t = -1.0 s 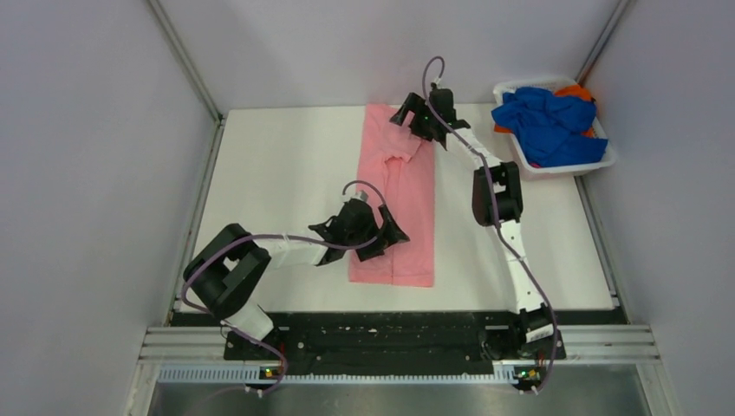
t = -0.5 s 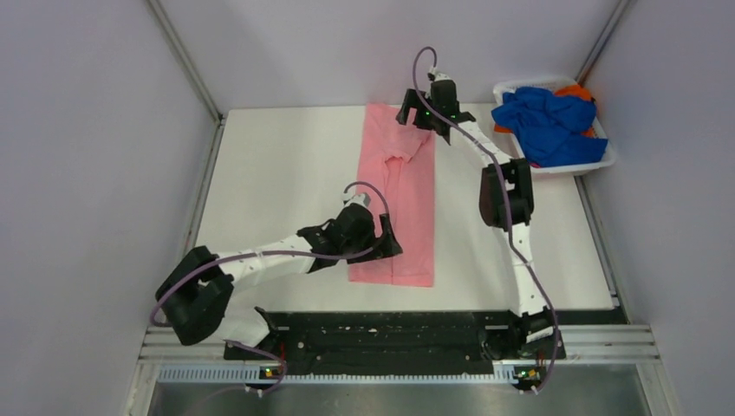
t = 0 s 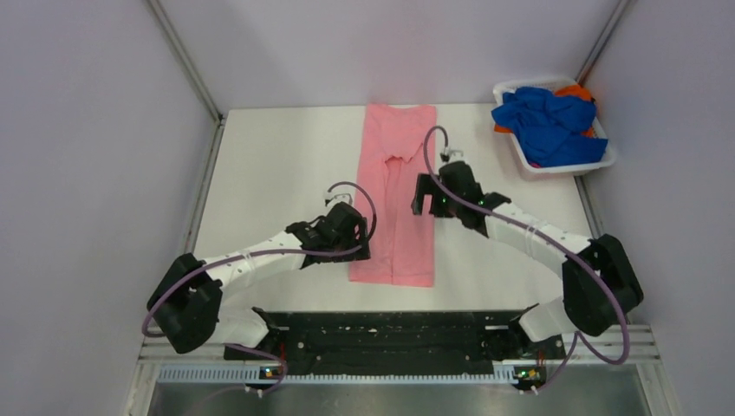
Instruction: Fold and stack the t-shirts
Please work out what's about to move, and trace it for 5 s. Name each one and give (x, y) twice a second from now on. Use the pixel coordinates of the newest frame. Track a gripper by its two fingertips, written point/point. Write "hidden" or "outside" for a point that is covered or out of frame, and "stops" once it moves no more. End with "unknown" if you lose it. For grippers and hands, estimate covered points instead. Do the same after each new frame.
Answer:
pink t-shirt: (395, 195) (395, 195) (395, 199) (394, 203) (393, 208) (393, 208) (394, 191) (394, 180) stops
robot's left gripper: (343, 255)/(368, 253) (349, 273)/(361, 273) (353, 279)/(353, 279) (357, 285)/(357, 285) (358, 288)/(358, 288) (361, 291)/(361, 291) (368, 229)/(368, 229) (365, 187)/(365, 187) (352, 168)/(371, 156) (334, 206)/(358, 192) (350, 232)/(362, 225)
robot's right gripper: (413, 204)/(443, 205) (418, 258)/(446, 258) (420, 279)/(436, 279) (419, 287)/(433, 288) (426, 292)/(428, 292) (420, 293)/(420, 293) (418, 243)/(419, 243) (425, 196)/(425, 196) (420, 166)/(438, 175) (424, 194)/(449, 203) (423, 225)/(449, 234)

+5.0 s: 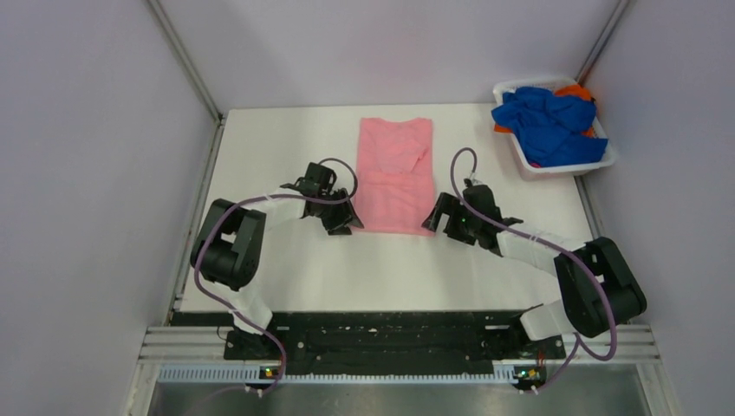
pink t-shirt: (394, 177) (394, 177) (394, 178) (390, 199) (387, 220) (387, 225) (388, 220) (389, 216) (390, 216) (378, 207) (318, 172)
robot's left gripper: (351, 232)/(362, 226) (359, 229)/(359, 229) (359, 231)/(359, 231) (338, 243)/(338, 243) (334, 226)/(334, 226) (351, 190)/(351, 190) (359, 176)/(359, 176) (353, 178)/(371, 171) (347, 204)/(366, 196) (357, 201)/(357, 201) (287, 164)/(287, 164)
robot's right gripper: (423, 225)/(449, 234) (420, 227)/(443, 235) (426, 235)/(426, 235) (412, 257)/(412, 257) (416, 250)/(416, 250) (429, 227)/(429, 227) (432, 207)/(432, 208) (424, 189)/(438, 198) (442, 183)/(464, 196) (462, 187)/(486, 201) (467, 189)/(492, 203)

